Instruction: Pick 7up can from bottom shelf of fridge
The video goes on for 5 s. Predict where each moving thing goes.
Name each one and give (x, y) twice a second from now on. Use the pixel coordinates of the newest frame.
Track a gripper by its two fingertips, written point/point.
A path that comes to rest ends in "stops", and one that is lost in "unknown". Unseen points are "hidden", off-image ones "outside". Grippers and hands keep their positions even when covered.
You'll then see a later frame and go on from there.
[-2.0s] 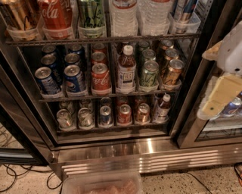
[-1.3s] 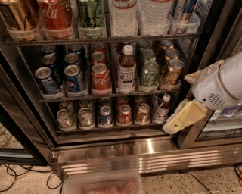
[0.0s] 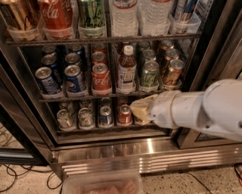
robot gripper: (130, 108)/(132, 105) (113, 119)/(114, 116) (95, 131)/(96, 128) (83, 139)/(85, 136) (82, 138)/(84, 135) (87, 135)/(89, 132) (82, 135)/(85, 132) (76, 136)/(79, 133) (73, 138)/(77, 135) (71, 139)/(75, 136) (73, 138)/(77, 136)

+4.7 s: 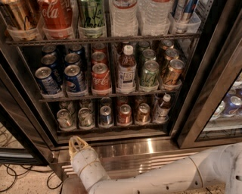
robot gripper: (70, 139)/(74, 136) (74, 138)/(79, 136) (75, 137)/(84, 132) (73, 135)/(89, 128) (74, 134)/(91, 125) (75, 132)/(93, 122) (74, 126)/(94, 116) (73, 120)/(94, 110) (74, 118)/(93, 110) (75, 117)/(93, 109) (73, 116)/(91, 108)

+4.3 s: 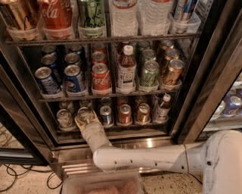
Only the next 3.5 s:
7up can: (85, 117) (84, 116) (82, 115) (78, 113) (77, 117) (79, 124) (84, 128) (87, 130)
robot gripper: (75, 117)/(93, 110) (74, 117)/(92, 108) (72, 116)/(90, 107) (68, 117)/(86, 105) (67, 122)/(85, 109) (68, 129)/(87, 116) (72, 133)/(91, 120) (75, 134)/(94, 121)

